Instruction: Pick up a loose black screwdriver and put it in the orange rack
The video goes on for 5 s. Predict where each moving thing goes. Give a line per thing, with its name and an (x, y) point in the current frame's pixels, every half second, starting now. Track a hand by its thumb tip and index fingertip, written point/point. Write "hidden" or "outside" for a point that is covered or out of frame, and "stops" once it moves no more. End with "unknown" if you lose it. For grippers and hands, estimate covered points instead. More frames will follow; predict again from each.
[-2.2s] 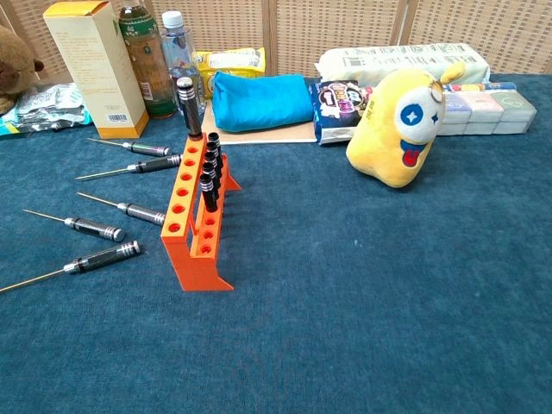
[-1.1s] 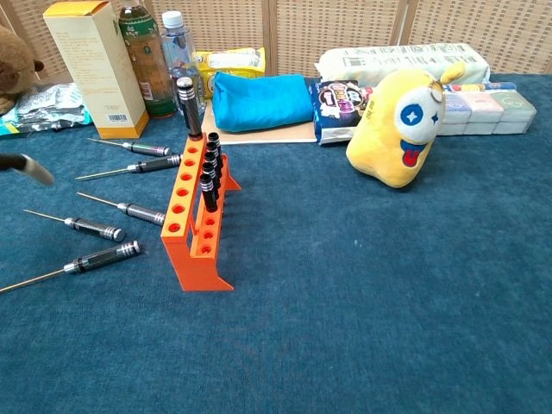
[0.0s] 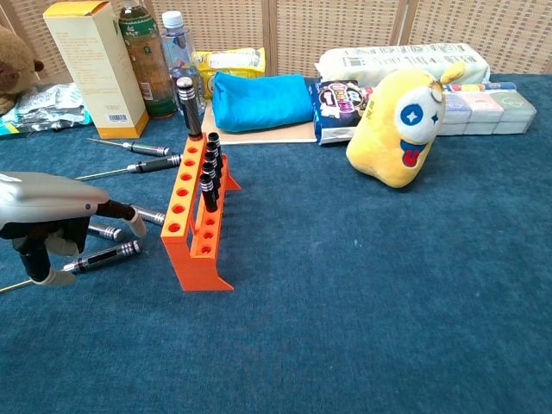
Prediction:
long black screwdriver: (79, 266) (79, 266) (76, 268) (69, 276) (67, 283) stops
silver five-fingered robot hand: (74, 278)/(142, 235) (81, 277)/(146, 238) (74, 287)/(141, 249) (59, 298)/(130, 260) (47, 303)/(122, 262) (44, 295)/(116, 255) (48, 307)/(120, 268) (56, 306)/(128, 268) (71, 302)/(130, 268) (87, 299)/(131, 271) (99, 303)/(134, 280)

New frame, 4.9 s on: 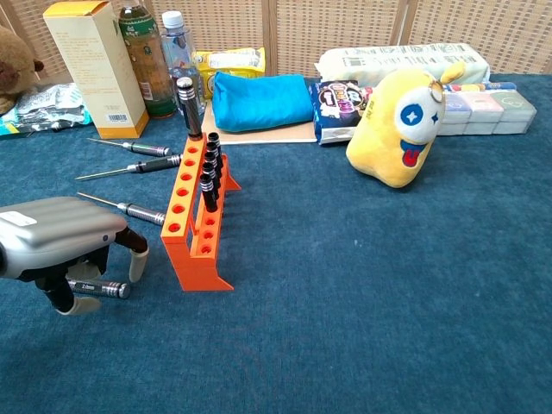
long black screwdriver: (69, 284) (69, 284) (69, 284) (89, 265) (89, 256) (79, 235) (77, 206) (61, 150) (77, 82) (104, 66) (127, 71)
short black screwdriver: hidden hidden (79, 224) (83, 222) hidden (94, 211) stops
silver five-fingered robot hand: (99, 304)/(134, 280) (100, 302)/(133, 281) (101, 303)/(130, 288) (100, 303)/(122, 296) (89, 285)/(109, 276) (63, 245)/(79, 234) (34, 193)/(49, 178) (2, 120)/(17, 101) (14, 39)/(30, 17) (50, 20)/(66, 2) (80, 24)/(96, 5)

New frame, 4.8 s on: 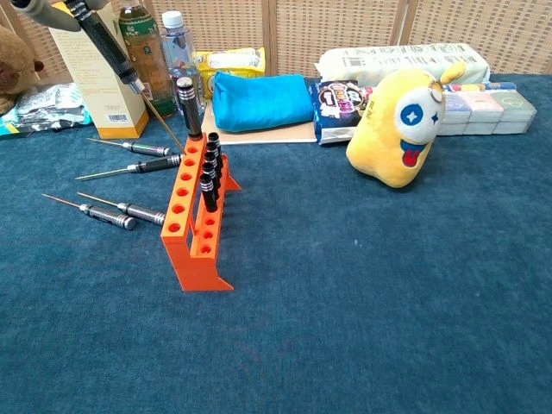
long black screwdriver: (126, 72) (129, 70) (128, 70) (135, 73) (144, 76) (155, 81) (179, 116) (193, 141) stops
silver five-fingered robot hand: (78, 24)/(93, 4) (85, 23)/(100, 5) (85, 24)/(101, 7) (93, 28)/(109, 11) (105, 33)/(120, 16) (121, 38)/(138, 24) (140, 46)/(172, 30) (142, 43)/(191, 17) (175, 62)/(226, 27) (206, 89)/(256, 54) (202, 98)/(250, 66)

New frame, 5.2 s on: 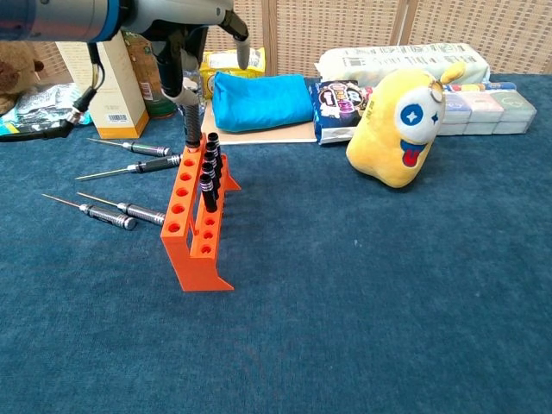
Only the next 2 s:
silver five-fingered robot hand: (196, 99)/(243, 68) (194, 80)/(237, 44) (201, 77)/(241, 41) (208, 85)/(249, 54) (208, 71)/(249, 39)

